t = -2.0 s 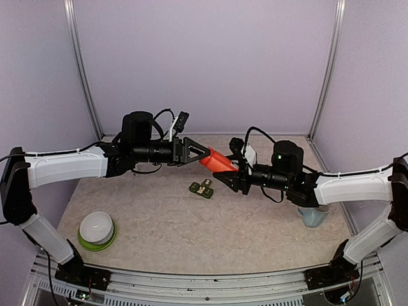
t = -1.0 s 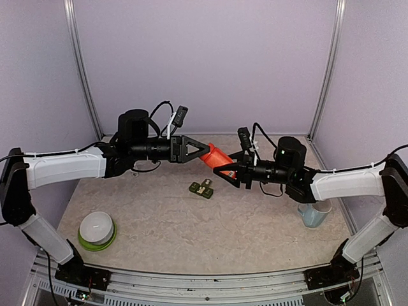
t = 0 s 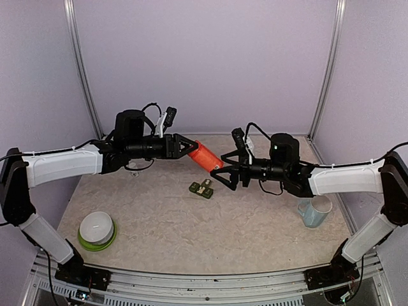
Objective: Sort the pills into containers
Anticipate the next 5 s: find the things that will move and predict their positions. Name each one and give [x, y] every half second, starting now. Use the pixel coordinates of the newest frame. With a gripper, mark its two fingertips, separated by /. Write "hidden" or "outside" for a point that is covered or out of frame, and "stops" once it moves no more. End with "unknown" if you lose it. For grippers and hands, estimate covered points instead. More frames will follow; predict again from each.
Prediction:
red pill bottle: [205, 156] [177, 149] [160, 150] [146, 151] [146, 152] [147, 154] [147, 154] hidden [147, 154] stops
robot's left gripper: [189, 146]/[196, 145] [162, 139]/[172, 139] [145, 140]/[157, 140] [135, 141]/[147, 143] [137, 142]/[148, 145] [135, 141]/[150, 144] [145, 140]/[167, 142] [168, 164]/[188, 169] [179, 173]/[195, 176] [183, 179]/[196, 182] [183, 184]/[195, 186]
robot's right gripper: [212, 173]/[222, 158] [215, 168]/[229, 153] [215, 166]/[231, 153] [215, 166]/[231, 152] [216, 166]/[231, 152] [215, 168]/[231, 154] [216, 157]/[230, 150] [212, 168]/[223, 168] [211, 171]/[221, 174] [210, 175]/[219, 178] [206, 176]/[215, 180]

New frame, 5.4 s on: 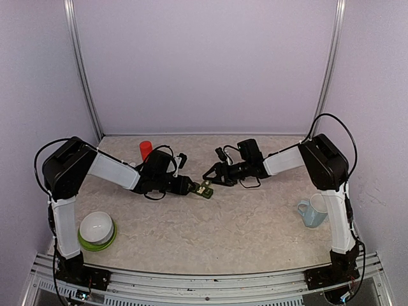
robot's right gripper: [204, 178]/[212, 182] [202, 177]/[210, 181] [203, 179]/[209, 183] [201, 176]/[206, 180] [198, 180]/[204, 183] [197, 183]/[203, 186] [193, 187]/[200, 187] [192, 188]/[199, 188] [197, 184]/[206, 183] [195, 186]/[202, 184] [189, 196]/[196, 194]

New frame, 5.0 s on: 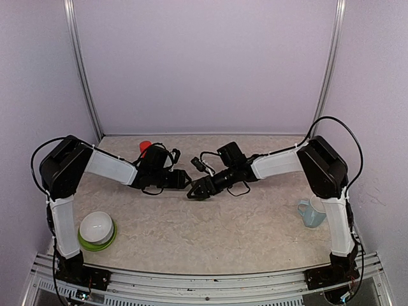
robot's left gripper: [179, 181]/[190, 181] [179, 181]/[191, 181] [179, 169]/[190, 169] [187, 172]/[197, 172] [190, 175]/[199, 176] [190, 180]/[197, 180] stops
robot's right gripper: [189, 196]/[196, 194] [189, 195]/[197, 192] [196, 180]/[205, 177] [202, 193]/[213, 189] [201, 181]/[211, 182] [200, 183]/[209, 185] [200, 184]/[208, 187] [197, 185]/[204, 186] [198, 186]/[203, 187] [196, 187]/[201, 187] [195, 186]/[205, 185]

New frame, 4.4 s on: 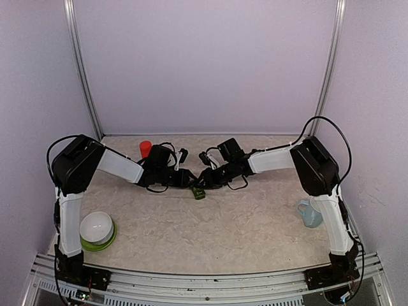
robot's left gripper: [189, 180]/[197, 181] [188, 180]/[196, 181] [188, 180]/[196, 180] [189, 189]/[196, 189] [187, 190]/[195, 189] [165, 183]/[183, 181] [162, 184]/[180, 181] [161, 184]/[180, 181] [161, 184]/[179, 181] [169, 185]/[183, 195] [173, 178]/[182, 200]
robot's right gripper: [196, 187]/[201, 187] [194, 186]/[202, 186] [201, 189]/[213, 187] [208, 195]/[220, 191] [201, 197]/[215, 190] [189, 199]/[206, 189] [194, 198]/[208, 188] [195, 193]/[204, 185] [198, 197]/[205, 190] [193, 198]/[197, 189] [195, 211]/[195, 201]

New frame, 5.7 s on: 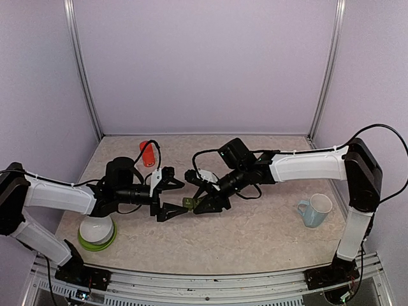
robot's left gripper: [184, 185]/[187, 210] [187, 194]/[189, 214] [189, 198]/[190, 215] [190, 201]/[190, 212] [189, 197]/[191, 212] [190, 200]/[191, 211] [191, 189]/[194, 205] [189, 194]/[191, 211] [192, 199]/[193, 210] [192, 199]/[193, 210] [194, 192]/[197, 204]

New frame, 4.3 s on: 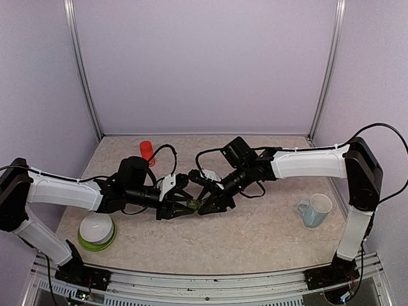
robot's left gripper: [192, 199]/[193, 210] [192, 197]/[195, 209] [191, 187]/[195, 208] [189, 190]/[191, 212] [193, 197]/[193, 212] [193, 200]/[193, 211] [192, 191]/[193, 210] [190, 189]/[193, 206] [190, 184]/[194, 201] [187, 178]/[193, 194] [184, 178]/[192, 191]

